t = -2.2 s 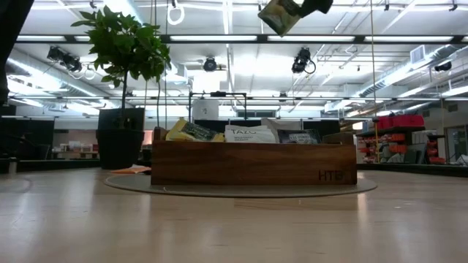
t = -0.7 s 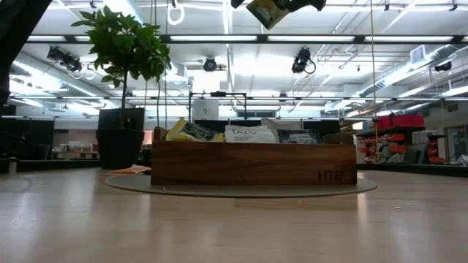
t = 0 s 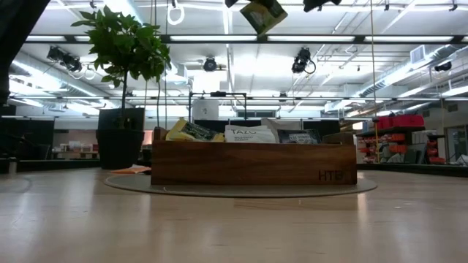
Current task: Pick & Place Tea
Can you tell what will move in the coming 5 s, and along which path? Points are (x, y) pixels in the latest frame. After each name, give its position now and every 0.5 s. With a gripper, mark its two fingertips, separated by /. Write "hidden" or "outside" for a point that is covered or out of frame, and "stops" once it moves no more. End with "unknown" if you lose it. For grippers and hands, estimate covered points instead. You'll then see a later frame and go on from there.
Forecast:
yellow-green tea packet: (264, 15) (275, 37) (251, 42) (227, 47) (211, 50) (205, 52) (200, 53) (199, 77) (202, 114) (200, 135) (198, 136)
robot's left gripper: (270, 5)/(270, 5) (281, 26)/(282, 26) (274, 24)/(274, 24) (239, 23)/(239, 23) (217, 13)/(217, 13) outside (210, 3)/(210, 3) (194, 64)/(195, 64) (203, 103)/(203, 103) (200, 118)/(200, 117) (199, 117)/(208, 107)
robot's right gripper: (304, 4)/(304, 11) (310, 9)/(311, 17) (312, 11)/(312, 18) outside/(305, 10) outside outside outside outside outside outside outside

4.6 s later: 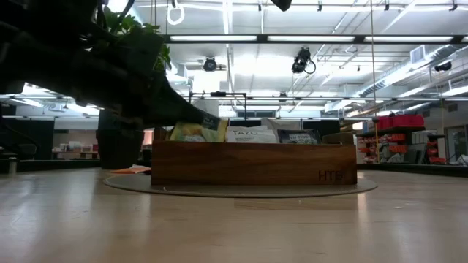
robot's left gripper: (200, 119)/(202, 117) (200, 112)/(209, 98) (190, 44)/(201, 27) outside (170, 3)/outside (171, 2)/outside (171, 2)/outside (171, 2)/outside outside outside outside
robot's right gripper: outside outside (258, 27)/(259, 40) (254, 106)/(263, 118) (240, 149)/(259, 158) (244, 163)/(265, 170) (252, 168)/(259, 170) (255, 160)/(255, 160) (251, 92)/(251, 92) outside outside

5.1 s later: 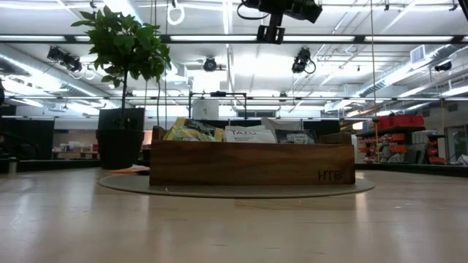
dark blue tea packet: hidden hidden hidden (244, 1) (243, 1) hidden hidden (257, 5) (253, 3) stops

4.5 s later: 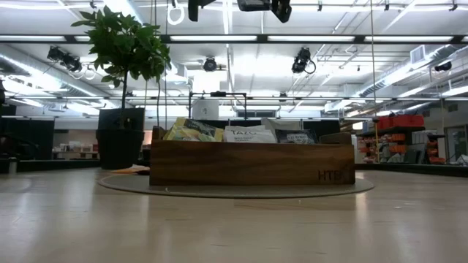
dark blue tea packet: (254, 1) (251, 1) (248, 1) (246, 3) (245, 7) (243, 11) (242, 16) (242, 18) (252, 18) (269, 27) (278, 50)
robot's left gripper: outside outside outside outside (235, 1)/(235, 1) (235, 1)/(235, 0) (235, 4)/(235, 3) (234, 5)/(234, 4) (234, 8)/(235, 5) (232, 15)/(234, 7) (231, 17)/(233, 10)
robot's right gripper: outside outside outside outside outside/(248, 2) outside/(247, 9) (247, 2)/(246, 10) (247, 6)/(247, 6) (253, 6)/(253, 7) (269, 12)/(269, 12) (280, 39)/(280, 39)

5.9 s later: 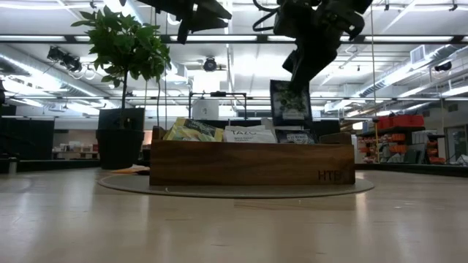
dark blue tea packet: (291, 103) (299, 118) (297, 126) (297, 139) (298, 147) stops
robot's left gripper: (228, 24)/(231, 17) (228, 24)/(231, 17) (228, 24)/(231, 17) (228, 24)/(231, 17) (228, 24)/(231, 17) (226, 30)/(228, 23) (188, 69)/(188, 61) (147, 144)/(140, 143) (149, 151)/(141, 150) (161, 162)/(142, 162) (158, 173)/(143, 173)
robot's right gripper: (293, 91)/(293, 91) (301, 103)/(301, 103) (299, 110)/(299, 110) (306, 117)/(303, 118) (308, 117)/(300, 120) (296, 75)/(290, 78) (297, 69)/(293, 73) (292, 65)/(289, 70) (293, 64)/(289, 70) (290, 63)/(287, 69) (287, 62)/(284, 68)

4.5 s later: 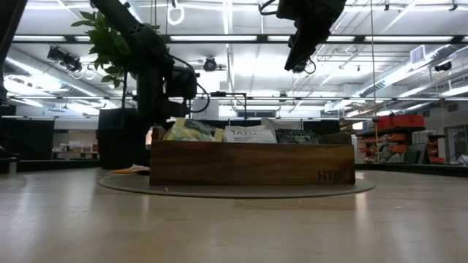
orange tea packet: (132, 169) (132, 169) (135, 167) (139, 151) (168, 114) (192, 76) hidden hidden hidden hidden hidden
robot's left gripper: (161, 162)/(142, 162) (158, 173)/(143, 173) (151, 174)/(147, 174) (151, 158)/(151, 158) (177, 119)/(177, 119) (222, 30)/(222, 30) outside outside outside outside outside
robot's right gripper: (290, 63)/(287, 69) (287, 62)/(284, 68) (286, 62)/(284, 68) (286, 61)/(283, 67) (297, 59)/(294, 65) (304, 33)/(300, 44) outside outside outside outside outside

